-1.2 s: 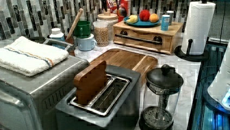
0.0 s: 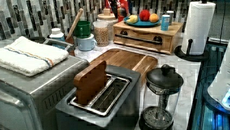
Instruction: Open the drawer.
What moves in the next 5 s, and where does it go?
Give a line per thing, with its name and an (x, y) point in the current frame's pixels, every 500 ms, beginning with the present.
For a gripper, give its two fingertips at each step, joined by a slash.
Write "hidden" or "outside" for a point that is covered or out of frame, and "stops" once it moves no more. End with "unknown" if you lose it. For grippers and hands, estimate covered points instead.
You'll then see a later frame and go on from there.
black robot gripper: (117, 19)/(129, 13) (128, 27)/(137, 20) (133, 31)/(141, 24) (130, 30)/(138, 24) (128, 33)/(135, 27) (131, 38)/(139, 33) (133, 42)/(140, 36) (133, 46)/(141, 39) (133, 49)/(141, 42) (129, 48)/(140, 42) (123, 50)/(135, 45)

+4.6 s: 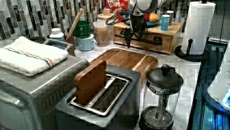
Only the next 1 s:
wooden drawer with black handle: (145, 37) (142, 40) (136, 46)
black robot gripper: (128, 48)/(140, 42) (120, 52)/(133, 46) (109, 58)/(123, 51)

